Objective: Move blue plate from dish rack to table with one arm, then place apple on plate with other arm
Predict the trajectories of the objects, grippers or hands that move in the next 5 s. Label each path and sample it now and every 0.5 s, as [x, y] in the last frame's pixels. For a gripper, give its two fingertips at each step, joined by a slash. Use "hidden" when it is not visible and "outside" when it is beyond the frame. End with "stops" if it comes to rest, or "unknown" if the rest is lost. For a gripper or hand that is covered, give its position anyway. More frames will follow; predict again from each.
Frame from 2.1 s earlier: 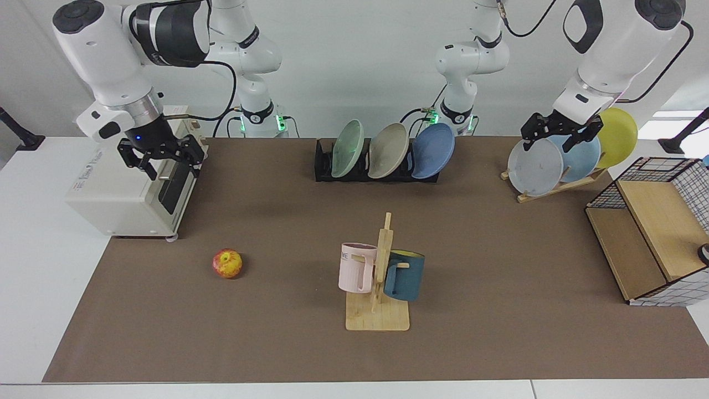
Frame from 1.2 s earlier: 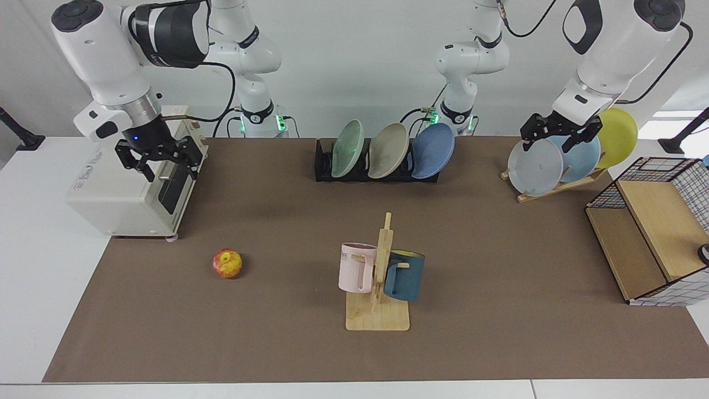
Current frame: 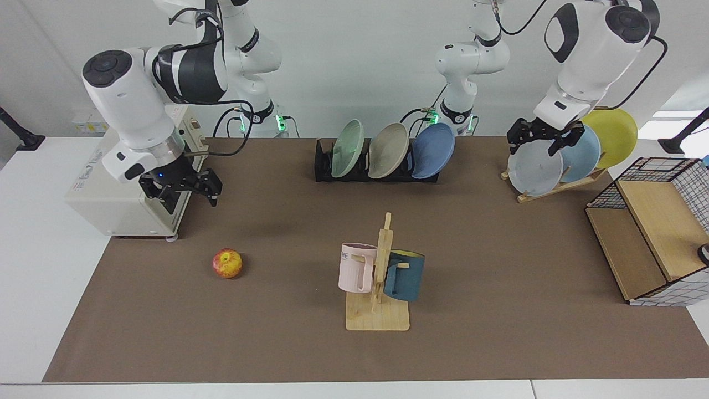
red-yellow apple: [227, 263] [227, 263] [227, 263] [229, 264] [230, 264] [231, 262] [225, 242] [215, 205] [213, 184] [219, 182] [227, 179]
blue plate: [432, 152] [432, 152] [432, 152] [432, 152] [431, 151] [428, 148] [445, 149] [458, 173] [442, 201] [413, 212] [386, 221]
robot's left gripper: [511, 150]/[546, 152] [463, 137]/[493, 140] [444, 136]/[472, 139] [441, 136]/[463, 138] [434, 134]/[456, 137] [441, 136]/[444, 136] [458, 131]/[461, 131] [485, 160]/[488, 160] [457, 186]/[460, 187] [432, 209]/[434, 210] [403, 213]/[405, 214]
robot's right gripper: [176, 207]/[214, 205] [190, 249]/[226, 247] [214, 266]/[246, 265] [216, 267]/[247, 266] [219, 267]/[246, 266] [219, 266]/[246, 265] [213, 251]/[243, 248] [199, 207]/[231, 205] [202, 188]/[234, 185] [211, 190]/[240, 187] [217, 185]/[246, 183]

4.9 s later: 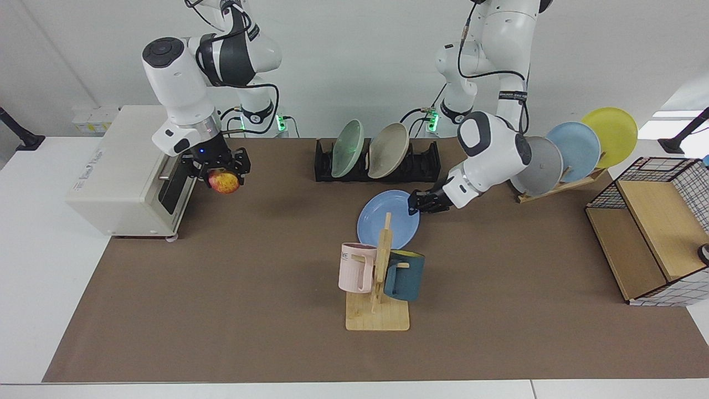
red-yellow apple: [223, 180] [254, 176] [286, 173] [325, 169] [348, 181] [364, 197] [372, 205] [371, 216] stops
blue plate: [389, 221] [370, 225] stops
robot's left gripper: [408, 212]/[410, 213] [393, 212]/[405, 216] [412, 213]/[438, 219] [466, 189]/[499, 192] [491, 172]/[525, 174] [510, 163]/[546, 164] [515, 164]/[552, 165] [521, 154]/[559, 155] [522, 145]/[560, 146] [518, 136]/[555, 137] [519, 136]/[556, 136]
robot's right gripper: [213, 186]/[242, 183] [242, 182]/[270, 181] [274, 178]/[301, 177] [314, 171]/[340, 172] [338, 186]/[363, 187] [351, 201]/[376, 201] [359, 209]/[384, 210] [358, 220]/[382, 220] [354, 219]/[383, 220] [335, 208]/[368, 206] [256, 206]/[293, 199]

